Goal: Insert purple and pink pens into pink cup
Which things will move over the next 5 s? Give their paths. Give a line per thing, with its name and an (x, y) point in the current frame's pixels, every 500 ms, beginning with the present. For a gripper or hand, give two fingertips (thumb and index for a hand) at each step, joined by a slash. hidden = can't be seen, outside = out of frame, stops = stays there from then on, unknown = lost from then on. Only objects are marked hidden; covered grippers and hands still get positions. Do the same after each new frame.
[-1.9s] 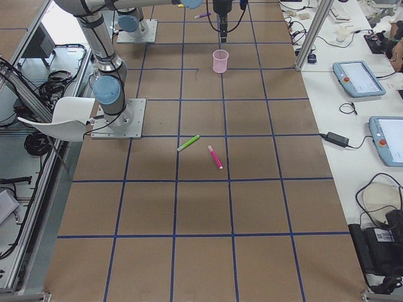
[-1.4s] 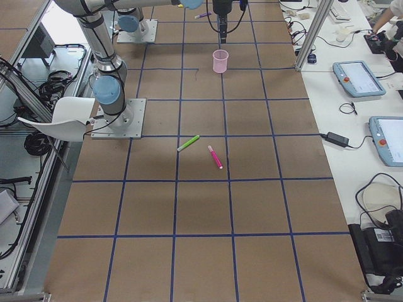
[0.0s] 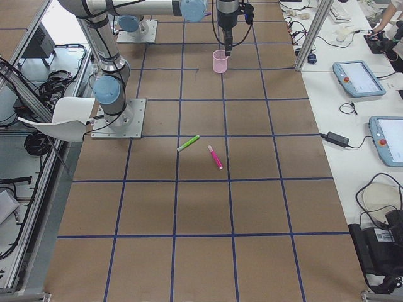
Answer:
pink pen: (215, 157) (215, 157) (215, 157) (215, 157) (215, 157) (215, 157) (215, 157) (215, 155) (216, 148) (216, 142) (218, 122)
right gripper: (228, 55)/(227, 47) (233, 97)/(231, 86) (236, 130)/(229, 119) (235, 148)/(220, 140) (230, 151)/(215, 148) (225, 153)/(211, 155) (221, 155)/(210, 159) (219, 153)/(212, 156) (219, 147)/(213, 149) (218, 141)/(214, 143) (220, 121)/(216, 122)
human hand: (374, 30)/(371, 33) (382, 37)/(379, 39) (386, 40)/(383, 42) (382, 36)/(379, 40) stops

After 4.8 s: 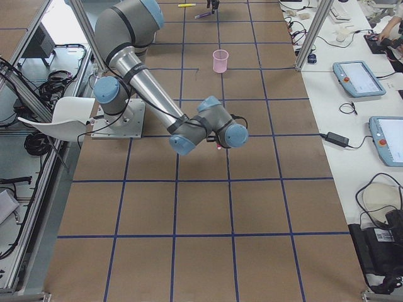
pink pen: (216, 138) (220, 99) (225, 60) (225, 53) (223, 54) (222, 55) (221, 58) stops
purple pen: (203, 15) hidden hidden hidden hidden hidden hidden hidden (238, 14) (232, 26) (225, 40)
left gripper: (208, 8)/(213, 13) outside outside outside outside outside outside outside (241, 11)/(242, 12) (234, 22)/(236, 24) (228, 35)/(229, 37)
right gripper: (218, 138)/(214, 139) (222, 99)/(218, 99) (227, 60)/(223, 59) (227, 51)/(223, 50) (226, 49)/(222, 49) (225, 48)/(222, 48) (232, 44)/(220, 45) (237, 42)/(218, 43) (233, 47)/(214, 44) (229, 48)/(217, 42) (228, 47)/(223, 39)

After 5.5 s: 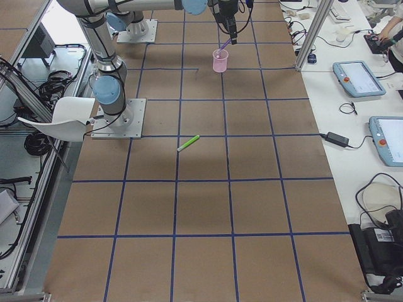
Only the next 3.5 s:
purple pen: (224, 46) (224, 48) (223, 51) (223, 54) stops
right gripper: (234, 44)/(232, 36) (233, 46)/(231, 38) (231, 48)/(230, 39) (230, 49)/(229, 40) stops

